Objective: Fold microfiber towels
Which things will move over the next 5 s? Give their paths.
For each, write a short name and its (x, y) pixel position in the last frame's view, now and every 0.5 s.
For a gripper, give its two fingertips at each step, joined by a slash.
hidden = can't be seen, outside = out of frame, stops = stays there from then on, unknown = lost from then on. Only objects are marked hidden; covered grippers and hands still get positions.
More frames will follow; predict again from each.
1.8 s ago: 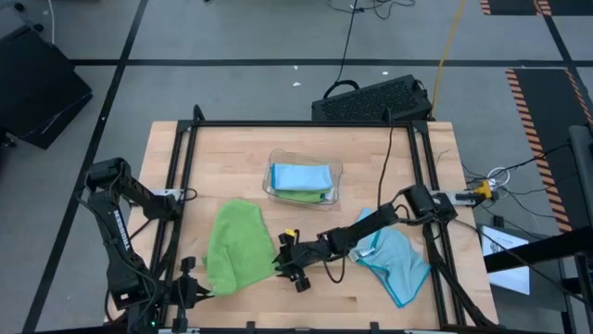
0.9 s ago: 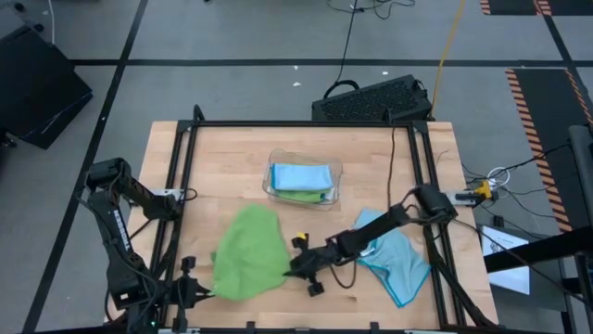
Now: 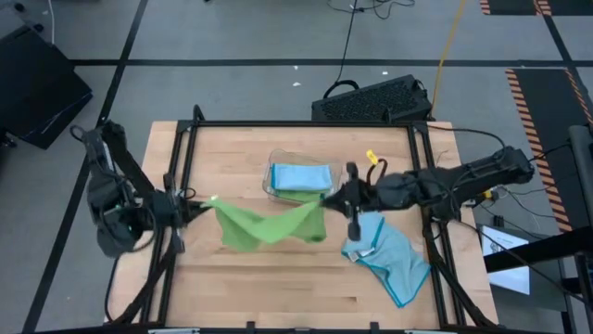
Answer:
green microfiber towel: (270, 226) (275, 229) (277, 229) (271, 229) (271, 234) (274, 245) (279, 289) (278, 301) stops
robot's left gripper: (215, 207)/(215, 207) (220, 216)/(220, 216) (221, 232)/(221, 232) (216, 220)/(216, 220) (219, 240)/(219, 240) (215, 256)/(214, 257) (214, 325)/(214, 326) (219, 323)/(219, 324) (219, 317)/(219, 318) (223, 303)/(223, 309) (234, 290)/(234, 296)
robot's right gripper: (318, 205)/(318, 205) (323, 200)/(323, 199) (325, 212)/(325, 212) (324, 197)/(324, 196) (323, 210)/(323, 209) (326, 228)/(326, 227) (343, 281)/(343, 280) (342, 284)/(342, 283) (345, 293)/(344, 292) (339, 287)/(336, 278) (332, 271)/(331, 264)

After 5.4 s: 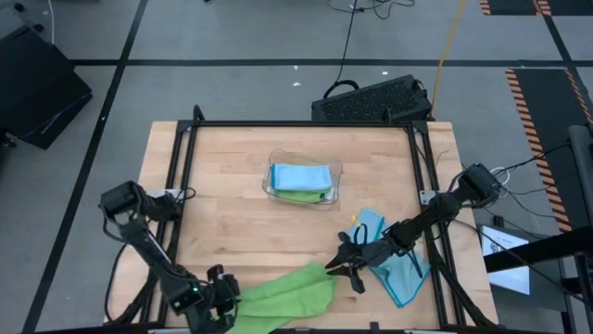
green microfiber towel: (276, 301) (276, 294) (260, 273) (251, 263) (249, 263) (248, 263) stops
robot's left gripper: (239, 295)/(240, 301) (238, 272)/(240, 276) (227, 223)/(229, 228) (278, 245)/(280, 253) (294, 260)/(292, 275) (291, 278)/(290, 278) (287, 279)/(286, 280) (285, 275)/(285, 276) (286, 273)/(286, 275) (286, 273)/(285, 275) (284, 277)/(283, 280)
robot's right gripper: (326, 273)/(325, 269) (323, 262)/(322, 258) (322, 252)/(322, 248) (323, 260)/(323, 251) (328, 271)/(327, 260) (326, 268)/(325, 257) (306, 271)/(307, 260) (295, 270)/(296, 260) (288, 264)/(291, 252) (287, 260)/(292, 247) (291, 247)/(292, 245)

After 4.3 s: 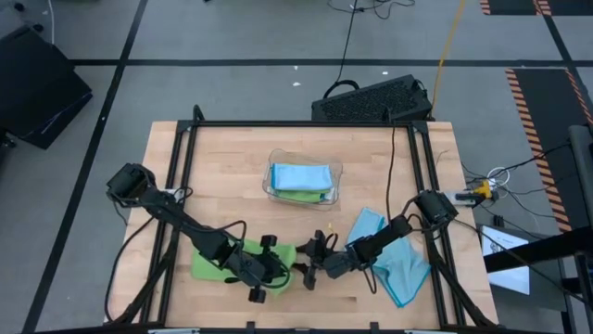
green microfiber towel: (245, 263) (245, 263) (245, 263) (245, 263) (246, 263) (247, 263) (249, 263) (251, 263) (253, 263) (255, 261) (258, 261)
robot's left gripper: (286, 272)/(286, 275) (285, 274)/(284, 277) (282, 283)/(281, 285) (288, 275)/(287, 278) (289, 272)/(289, 275) (291, 273)/(290, 276) (290, 274)/(290, 276) (291, 275)/(291, 278) (293, 274)/(292, 277) (305, 246)/(304, 249) (305, 242)/(304, 245)
robot's right gripper: (288, 262)/(292, 250) (289, 252)/(293, 242) (294, 250)/(294, 249) (300, 259)/(302, 253) (295, 267)/(300, 249) (295, 255)/(300, 243) (297, 254)/(297, 253) (304, 250)/(304, 250) (299, 240)/(299, 240) (303, 239)/(302, 238) (312, 236)/(310, 229)

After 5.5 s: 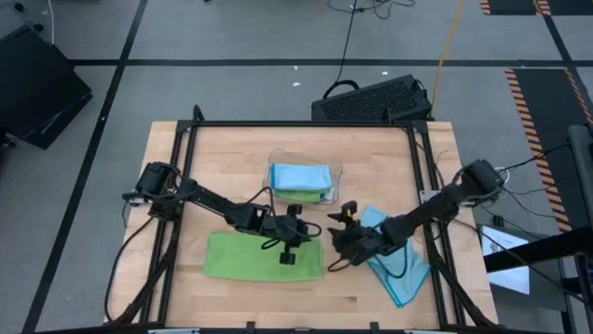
robot's left gripper: (311, 238)/(310, 240) (312, 226)/(311, 237) (279, 255)/(279, 265) (248, 255)/(249, 258) (251, 257)/(252, 258) (243, 256)/(243, 258) (244, 252)/(246, 260) (225, 250)/(228, 259) (225, 254)/(227, 259) (257, 265)/(257, 271) (301, 282)/(300, 294)
robot's right gripper: (328, 227)/(328, 215) (325, 247)/(326, 233) (309, 256)/(310, 245) (312, 264)/(312, 261) (311, 269)/(311, 267) (315, 245)/(315, 244) (305, 241)/(305, 239) (309, 247)/(310, 245) (314, 254)/(314, 253) (308, 260)/(308, 259) (333, 254)/(333, 252)

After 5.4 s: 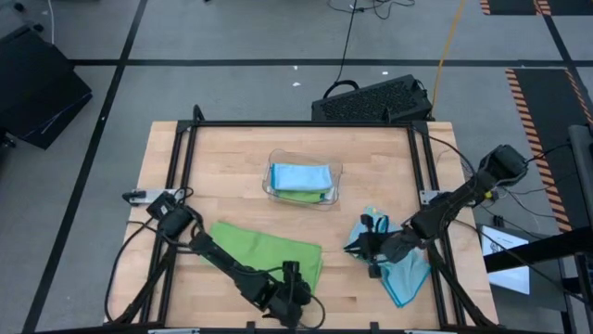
green microfiber towel: (261, 259) (262, 259) (262, 260) (262, 261) (262, 261) (262, 260) (262, 260) (296, 259) (308, 269) (293, 275) (302, 205)
robot's left gripper: (307, 283)/(306, 299) (309, 283)/(308, 288) (306, 285)/(306, 286) (303, 287)/(303, 287) (302, 283)/(302, 283) (304, 280)/(304, 281) (305, 278)/(305, 279) (309, 251)/(309, 253) (298, 272)/(298, 273) (289, 243)/(289, 244) (302, 206)/(302, 207)
robot's right gripper: (345, 251)/(344, 249) (345, 255)/(345, 253) (326, 278)/(324, 267) (315, 284)/(313, 266) (316, 283)/(315, 263) (317, 278)/(316, 264) (314, 265)/(313, 264) (326, 248)/(326, 248) (320, 269)/(320, 269) (311, 259)/(311, 259) (311, 209)/(311, 209)

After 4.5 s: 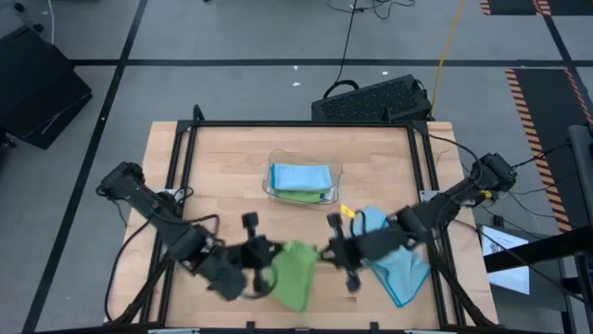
green microfiber towel: (293, 275) (302, 205) (301, 281) (298, 254) (294, 234) (292, 242) (291, 240) (289, 241) (288, 243) stops
robot's left gripper: (289, 243)/(289, 244) (302, 206)/(302, 207) (295, 246)/(295, 246) (300, 206)/(300, 207) (294, 209)/(294, 209) (287, 223)/(287, 223) (286, 212)/(286, 213) (276, 193)/(276, 193) (277, 225)/(277, 225) (279, 239)/(279, 240) (280, 253)/(280, 259)
robot's right gripper: (311, 259)/(311, 259) (311, 209)/(311, 209) (328, 248)/(328, 248) (316, 206)/(316, 206) (314, 211)/(314, 211) (308, 229)/(308, 229) (302, 220)/(302, 220) (295, 209)/(295, 208) (305, 229)/(305, 229) (306, 242)/(306, 242) (312, 258)/(311, 254)

